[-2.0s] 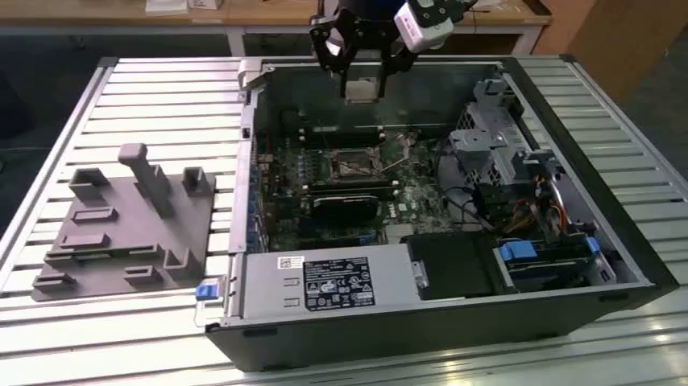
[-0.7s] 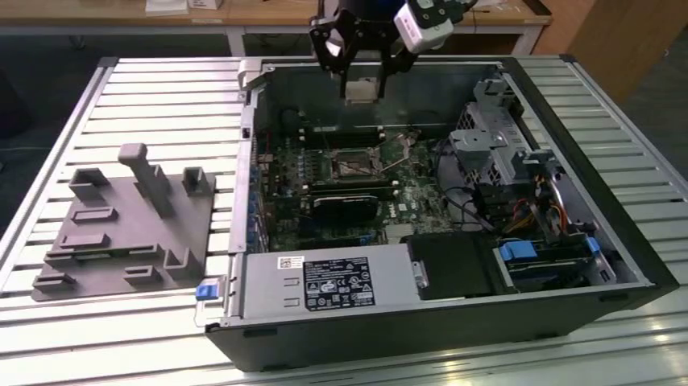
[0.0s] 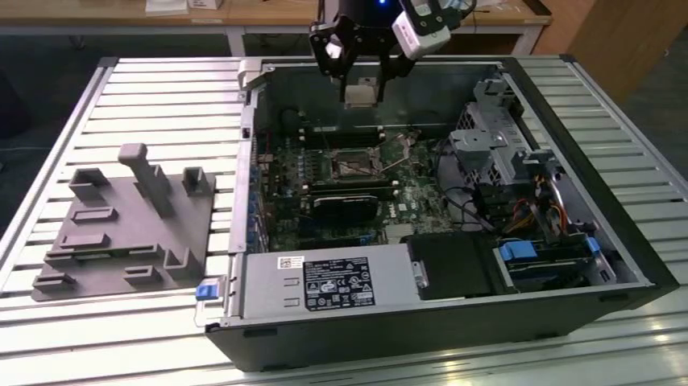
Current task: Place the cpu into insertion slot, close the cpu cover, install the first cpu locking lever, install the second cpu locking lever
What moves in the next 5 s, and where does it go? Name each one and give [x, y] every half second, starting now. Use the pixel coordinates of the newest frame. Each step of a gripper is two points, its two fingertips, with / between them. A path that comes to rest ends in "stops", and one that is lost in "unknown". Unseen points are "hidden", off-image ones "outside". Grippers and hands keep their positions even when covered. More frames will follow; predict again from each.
square silver CPU: [360, 96] [360, 99] [360, 102] [360, 105] [360, 107] [360, 110] [360, 113] [360, 115] [360, 119] [360, 123] [360, 126]
gripper: [375, 108]/[345, 108] [375, 111]/[345, 110] [375, 114]/[345, 113] [375, 117]/[345, 115] [376, 120]/[346, 116] [376, 123]/[347, 117] [376, 126]/[348, 119] [377, 130]/[349, 121] [377, 134]/[351, 123] [376, 138]/[352, 126] [376, 141]/[353, 128]

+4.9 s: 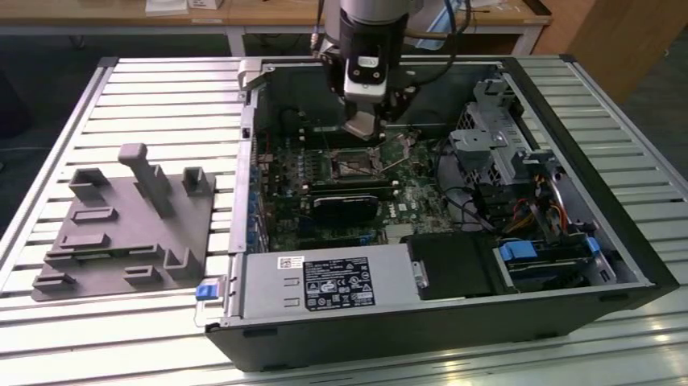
square silver CPU: [360, 125] [360, 128] [360, 131] [360, 133] [360, 135] [360, 137] [361, 139] [361, 141] [361, 143] stops
gripper: [376, 141]/[353, 127] [376, 144]/[354, 130] [375, 147]/[356, 132] [375, 150]/[357, 133] [374, 153]/[359, 135] [374, 155]/[360, 137] [373, 158]/[361, 138] [372, 160]/[363, 140] [371, 162]/[364, 142] stops

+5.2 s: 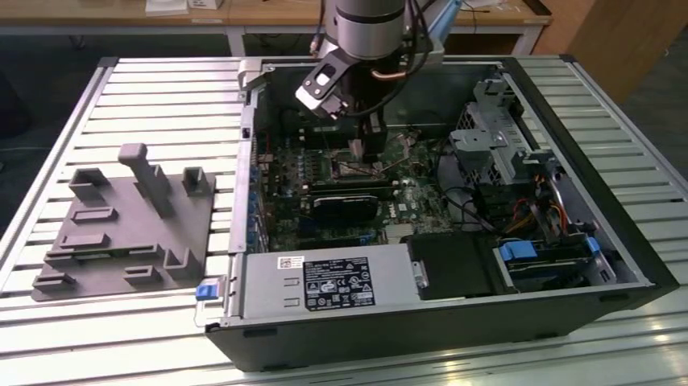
square silver CPU: [362, 148] [362, 149] [362, 151] [362, 152] [360, 153] [359, 153] [357, 154] [356, 155] stops
gripper: [369, 168]/[365, 148] [369, 170]/[365, 150] [368, 170]/[364, 151] [366, 170]/[362, 151] [364, 169]/[360, 150] [363, 169]/[359, 150] [361, 170]/[358, 151] [359, 171]/[355, 153] stops

